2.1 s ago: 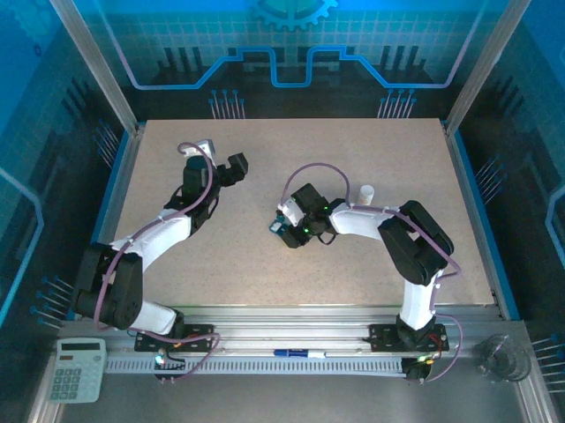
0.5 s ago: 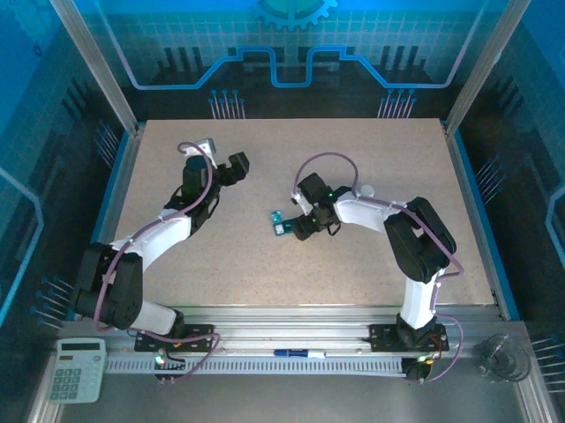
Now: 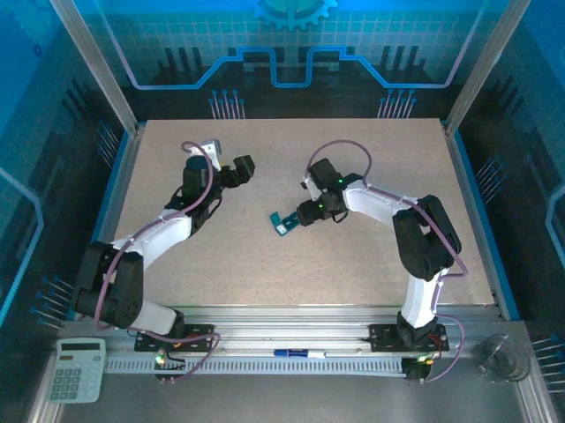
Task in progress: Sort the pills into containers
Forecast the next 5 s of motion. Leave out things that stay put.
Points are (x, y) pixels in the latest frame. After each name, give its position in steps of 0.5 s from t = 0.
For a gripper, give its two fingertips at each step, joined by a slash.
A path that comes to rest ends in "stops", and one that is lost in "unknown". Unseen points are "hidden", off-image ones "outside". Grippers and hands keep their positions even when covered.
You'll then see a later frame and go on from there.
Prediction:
robot's left gripper: (222, 165)/(247, 159) (248, 179)/(249, 179) (266, 196)/(266, 196) (272, 208)/(272, 208) (276, 211)/(276, 211) (280, 219)/(280, 219) (266, 207)/(266, 207) (268, 216)/(268, 216) (278, 220)/(278, 220) (282, 221)/(283, 221) (284, 224)/(284, 224)
robot's right gripper: (304, 219)/(323, 211) (296, 216)/(315, 210) (295, 218)/(313, 214) stops

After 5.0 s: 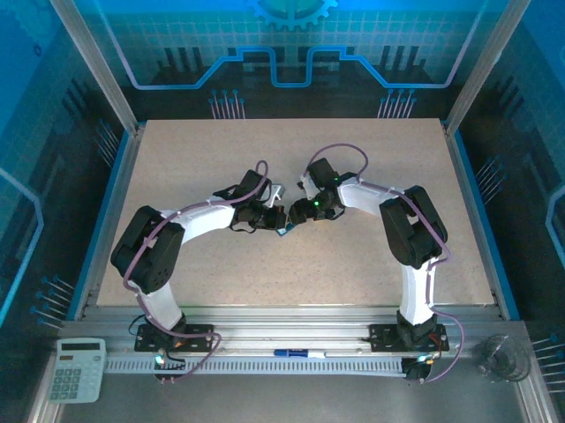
robot's left gripper: (284, 224)/(284, 224) (284, 231)/(284, 231) (284, 231)/(284, 231) (280, 228)/(280, 228) (280, 227)/(280, 227) (279, 226)/(279, 226) (279, 225)/(279, 225) (279, 225)/(280, 225) (280, 230)/(281, 230) (279, 231)/(279, 231) (271, 204)/(274, 205)
robot's right gripper: (294, 220)/(312, 217) (294, 220)/(312, 217) (294, 220)/(312, 217) (293, 219)/(311, 216) (293, 218)/(310, 216) (293, 218)/(310, 216) (292, 217)/(310, 216) (292, 217)/(310, 216) (292, 217)/(310, 217) (292, 216)/(309, 216) (290, 195)/(308, 197)

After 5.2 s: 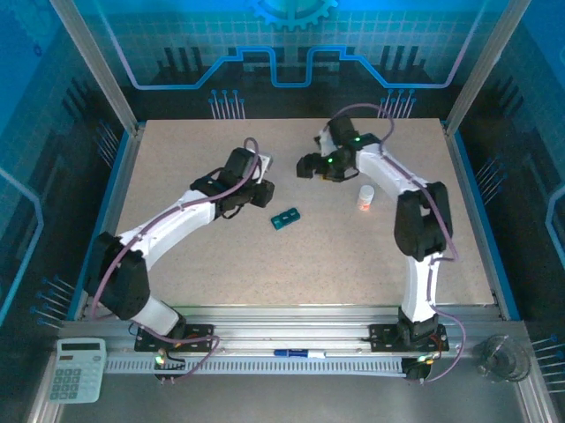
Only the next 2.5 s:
robot's left gripper: (260, 187)/(269, 190) (189, 162)/(222, 162) (175, 186)/(207, 186) (181, 203)/(212, 204) (189, 200)/(218, 202) (187, 197)/(215, 198)
robot's right gripper: (299, 175)/(319, 178) (360, 153)/(386, 161) (391, 182)/(421, 191) (388, 194)/(419, 199) (369, 206)/(399, 204) (366, 196)/(396, 193)

